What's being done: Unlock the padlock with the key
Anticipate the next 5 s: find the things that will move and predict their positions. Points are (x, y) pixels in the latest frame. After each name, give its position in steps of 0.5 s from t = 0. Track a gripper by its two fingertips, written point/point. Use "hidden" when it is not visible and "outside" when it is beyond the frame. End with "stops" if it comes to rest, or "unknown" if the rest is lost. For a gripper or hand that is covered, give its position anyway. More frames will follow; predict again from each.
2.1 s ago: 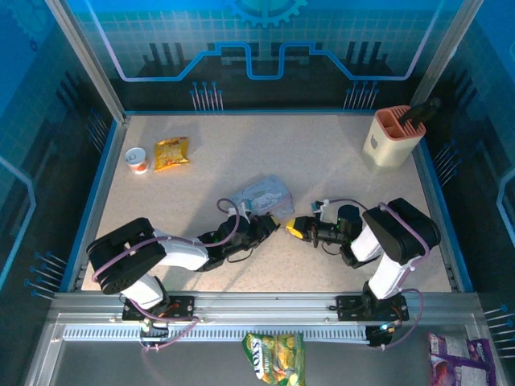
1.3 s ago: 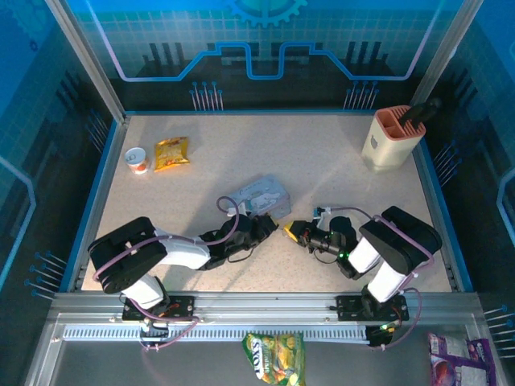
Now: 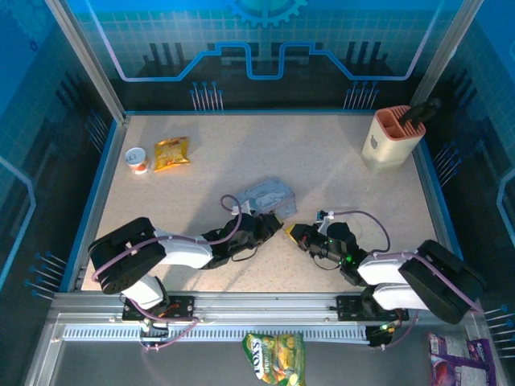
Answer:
light blue tin box: (265, 203) (271, 207) (274, 208) (269, 204) (269, 203) (270, 203) (271, 202) (273, 203) (274, 207) (264, 210) (258, 211)
small black padlock: (278, 221) (283, 224) (284, 222) (280, 220) (280, 220) (280, 219) (280, 219) (282, 219) (283, 224) (271, 227) (261, 230)
small silver key: (284, 229) (289, 232) (290, 231) (287, 229) (287, 228) (287, 227) (287, 227) (289, 227) (290, 233) (277, 235) (266, 238)
robot's left gripper: (279, 223)/(281, 222) (285, 228)/(287, 227) (285, 225)/(286, 224) (279, 222)/(280, 220) (277, 219)/(278, 217) (279, 219)/(280, 218) (280, 220)/(281, 218) (284, 222)/(285, 220) (283, 226)/(284, 224) (271, 230)/(273, 228) (257, 229)/(258, 228)
robot's right gripper: (288, 229)/(288, 229) (289, 229)/(289, 230) (291, 227)/(294, 231) (292, 223)/(295, 228) (293, 224)/(296, 229) (292, 225)/(294, 229) (292, 226)/(293, 228) (291, 226)/(292, 227) (293, 225)/(294, 227) (294, 225)/(299, 225) (274, 252)/(278, 243)

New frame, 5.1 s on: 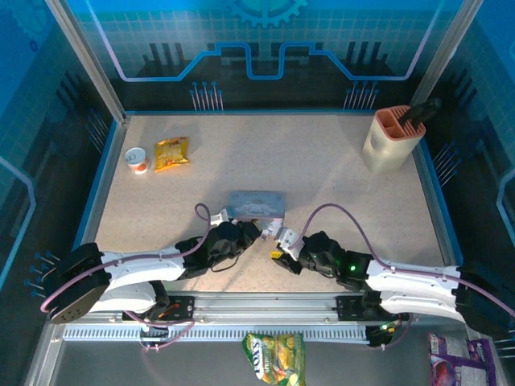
light blue tin box: (257, 211) (257, 211) (258, 211) (259, 211) (260, 211) (259, 208) (263, 203) (271, 202) (271, 204) (271, 201) (270, 196)
robot's left gripper: (256, 230)/(258, 228) (258, 230)/(259, 229) (259, 231)/(261, 229) (260, 231)/(262, 229) (263, 231)/(265, 230) (261, 229)/(262, 228) (260, 225)/(262, 224) (263, 229)/(266, 228) (255, 226)/(266, 222) (228, 205)/(245, 202) (236, 199)/(252, 199)
robot's right gripper: (272, 251)/(276, 243) (268, 243)/(272, 235) (267, 242)/(271, 235) (268, 241)/(271, 236) (268, 240)/(271, 236) (266, 239)/(267, 238) (264, 237)/(264, 237) (267, 241)/(268, 241) (269, 243)/(274, 243) (272, 236)/(281, 234) (272, 217)/(283, 216)

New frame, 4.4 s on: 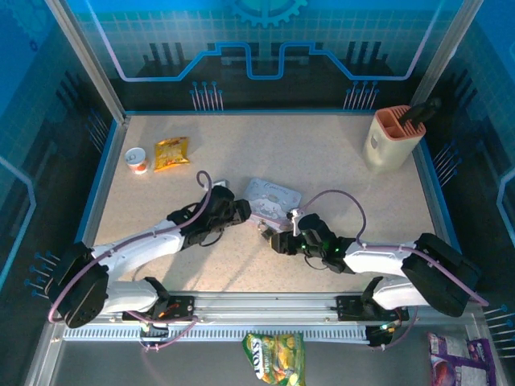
light blue tin box: (271, 202) (270, 197) (269, 192) (269, 192) (268, 192) (268, 192) (267, 192) (268, 191) (269, 191) (272, 190) (276, 190)
small black padlock: (266, 231) (266, 226) (267, 222) (266, 221) (263, 220) (261, 219) (260, 217) (259, 216) (265, 218) (273, 216) (279, 213)
small silver key: (270, 240) (268, 236) (266, 232) (266, 232) (261, 230) (258, 227) (255, 225) (254, 224) (261, 227) (268, 224) (274, 220)
robot's left gripper: (231, 211)/(246, 207) (234, 200)/(250, 200) (239, 199)/(254, 197) (239, 199)/(254, 197) (240, 200)/(254, 197) (240, 200)/(254, 197) (240, 201)/(253, 197) (235, 202)/(248, 198) (236, 202)/(250, 198) (243, 204)/(256, 200) (246, 205)/(259, 201)
robot's right gripper: (272, 239)/(281, 237) (273, 218)/(284, 217) (272, 228)/(281, 228) (267, 224)/(273, 224) (264, 221)/(269, 221) (262, 222)/(268, 222) (259, 218)/(266, 219) (262, 218)/(265, 219) (269, 221)/(270, 221) (278, 217)/(278, 217) (283, 214)/(283, 214)

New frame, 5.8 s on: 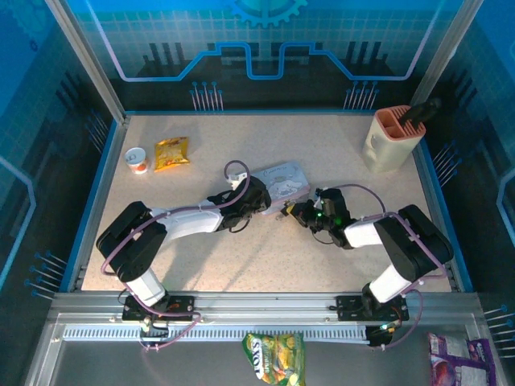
light blue tin box: (281, 187) (282, 180) (283, 173) stops
small black padlock: (286, 209) (289, 209) (292, 208) (287, 227) (280, 243) (279, 249) stops
small silver key: (279, 216) (283, 217) (287, 217) (284, 237) (278, 253) (276, 258) stops
robot's left gripper: (250, 202)/(263, 197) (249, 200)/(262, 196) (253, 184)/(266, 179) (240, 183)/(255, 181) (189, 215)/(206, 214) (182, 221)/(201, 220) (182, 222)/(202, 221) (157, 205)/(188, 201) (159, 199)/(189, 198) (162, 186)/(189, 185) (161, 179)/(188, 177)
robot's right gripper: (290, 211)/(291, 211) (295, 210)/(295, 210) (296, 207)/(296, 207) (290, 229)/(290, 229) (283, 244)/(283, 244) (281, 249)/(283, 249) (292, 243)/(304, 243) (328, 199)/(356, 199) (339, 191)/(369, 192) (333, 186)/(360, 183) (337, 181)/(364, 179)

